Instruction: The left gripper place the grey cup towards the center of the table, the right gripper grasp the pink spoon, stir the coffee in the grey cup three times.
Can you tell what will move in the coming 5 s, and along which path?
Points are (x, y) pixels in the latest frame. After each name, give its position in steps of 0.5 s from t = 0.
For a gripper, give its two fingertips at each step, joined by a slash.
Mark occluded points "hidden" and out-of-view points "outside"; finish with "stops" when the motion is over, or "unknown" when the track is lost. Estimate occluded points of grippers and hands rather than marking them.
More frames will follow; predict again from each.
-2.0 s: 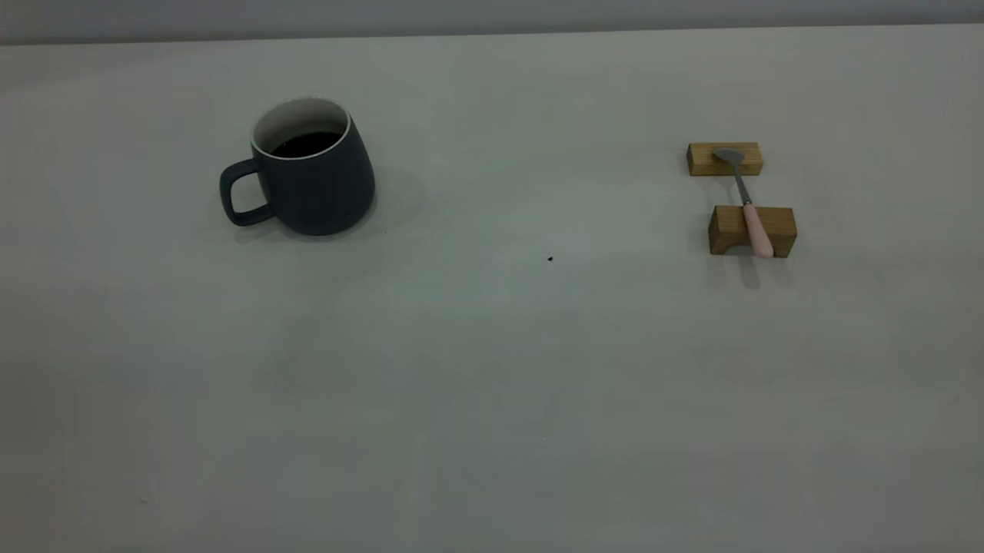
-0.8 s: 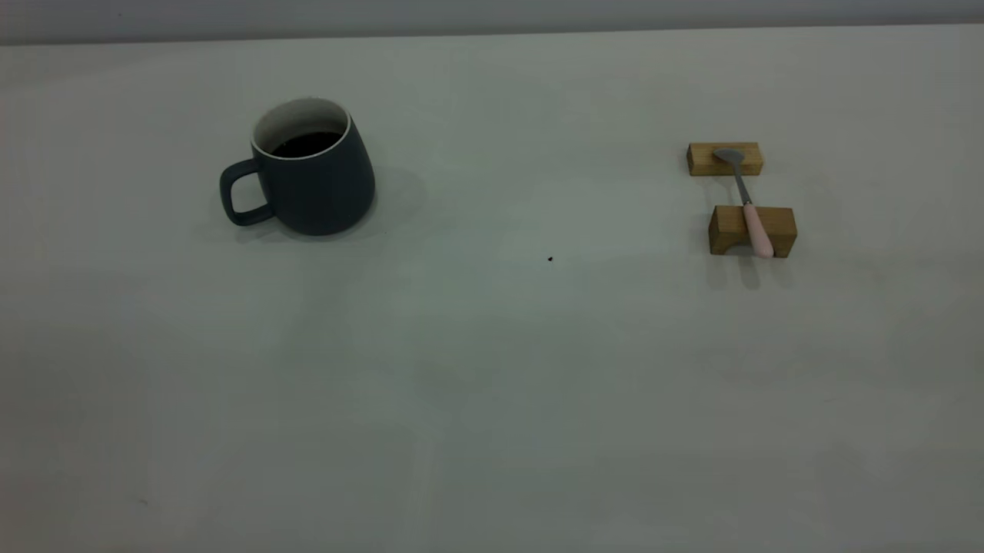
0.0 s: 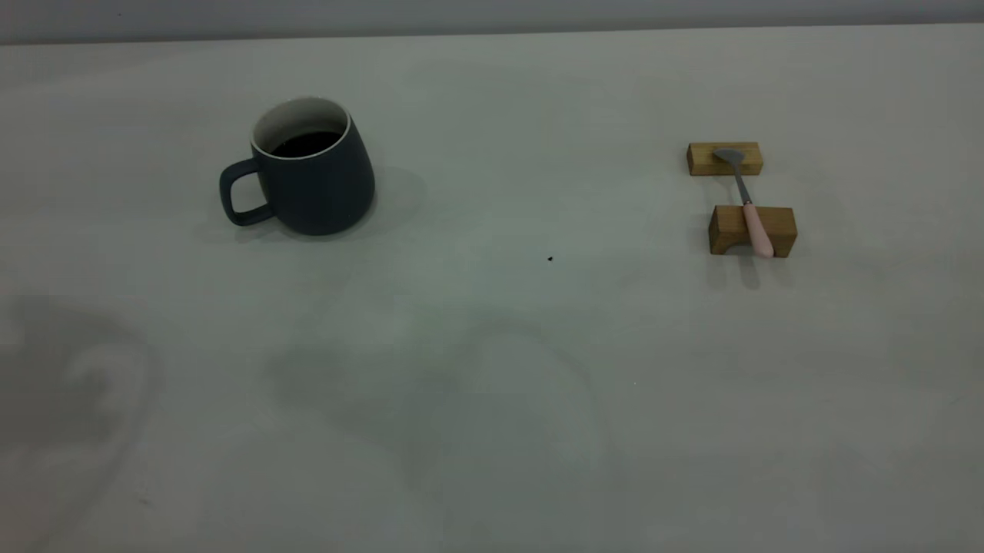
dark grey cup of coffee: (303, 167) (303, 167) (303, 167) (323, 164) (369, 166) (430, 175) (486, 183) stops
robot's left gripper: outside (102, 106)/(149, 124) (199, 137)/(230, 169) (247, 147)/(263, 189) (341, 156)/(346, 203) (422, 163)/(430, 213) (397, 108)/(411, 157) outside outside outside outside

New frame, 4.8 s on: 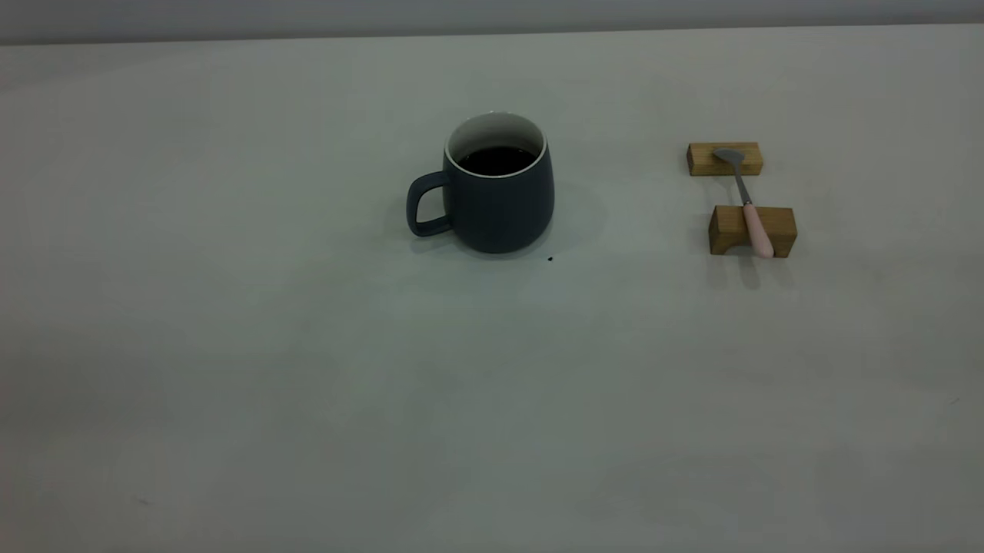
pink-handled spoon: (746, 201) (746, 201) (746, 201) (746, 201) (746, 201) (746, 201) (746, 201) (746, 201) (746, 201) (752, 201) (696, 154)
robot's right gripper: outside outside outside outside outside (797, 210)/(869, 217) (780, 259)/(851, 259) (750, 238)/(813, 235) (733, 261)/(794, 259) (743, 266)/(784, 265) (795, 234)/(811, 233)

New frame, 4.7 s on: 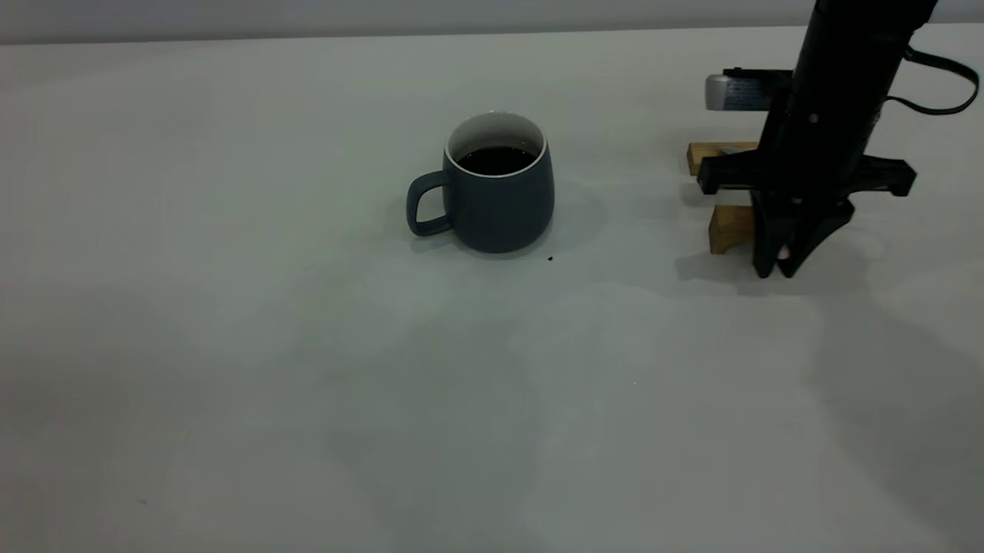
pink-handled spoon: (756, 201) (648, 118) (540, 34) (523, 56) (509, 88) (497, 122) (492, 125) (500, 98) (520, 132) (475, 128) (497, 141)
robot's right gripper: (766, 268)/(780, 267) (713, 181)/(728, 185) (506, 37)/(513, 55) outside outside (456, 38)/(454, 48) (428, 15)/(426, 26) (467, 1)/(466, 12) (477, 44)/(477, 53) (420, 20)/(419, 30) (456, 55)/(456, 66)

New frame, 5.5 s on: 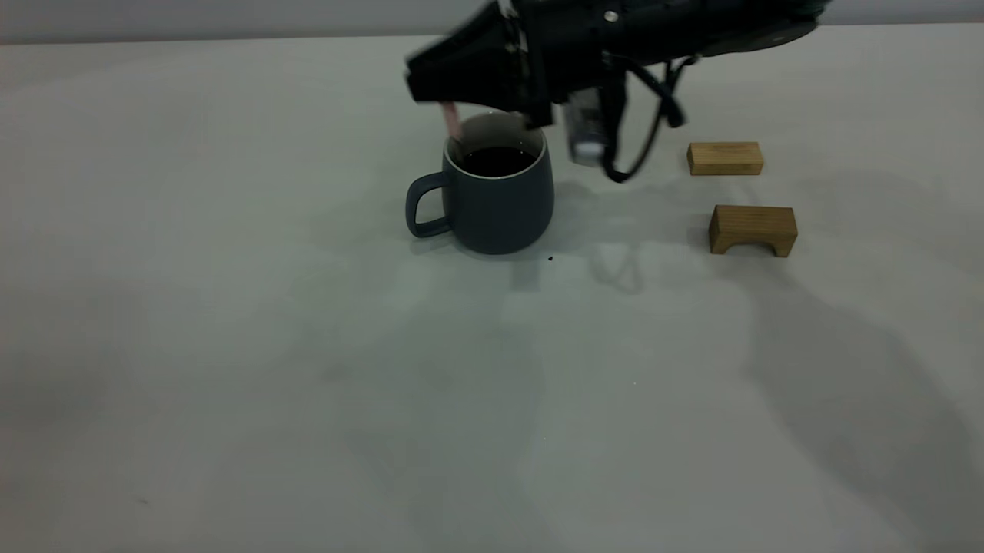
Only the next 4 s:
pink-handled spoon: (469, 157) (491, 137) (509, 157) (489, 161) (469, 146) (470, 160) stops
robot's right gripper: (419, 71)/(419, 81) (450, 45)/(450, 57) (476, 94)/(478, 105) (465, 100)/(475, 130) (585, 56)/(653, 94) outside outside outside outside

